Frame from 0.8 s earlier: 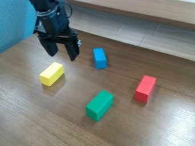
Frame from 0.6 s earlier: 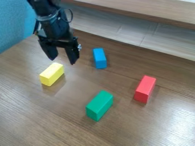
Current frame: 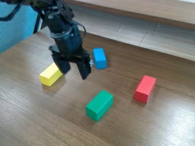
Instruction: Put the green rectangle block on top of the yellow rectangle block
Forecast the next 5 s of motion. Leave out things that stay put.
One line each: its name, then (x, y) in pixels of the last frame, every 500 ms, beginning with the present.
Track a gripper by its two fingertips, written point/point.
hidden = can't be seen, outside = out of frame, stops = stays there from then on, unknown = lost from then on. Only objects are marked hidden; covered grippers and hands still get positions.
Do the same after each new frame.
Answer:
green rectangular block: (100, 106) (100, 106) (100, 106) (100, 106) (98, 105) (80, 77) (57, 62) (46, 60) (46, 63) (49, 66) (50, 66)
black robot gripper: (66, 73)/(84, 79) (79, 87)/(98, 94) (85, 96)/(102, 104) (89, 103)/(105, 112) (90, 106)/(103, 114) (71, 78)/(86, 86) (48, 64)/(63, 70) (37, 62)/(52, 68) (38, 66)/(52, 71) (41, 69)/(55, 73) (40, 69)/(59, 74)

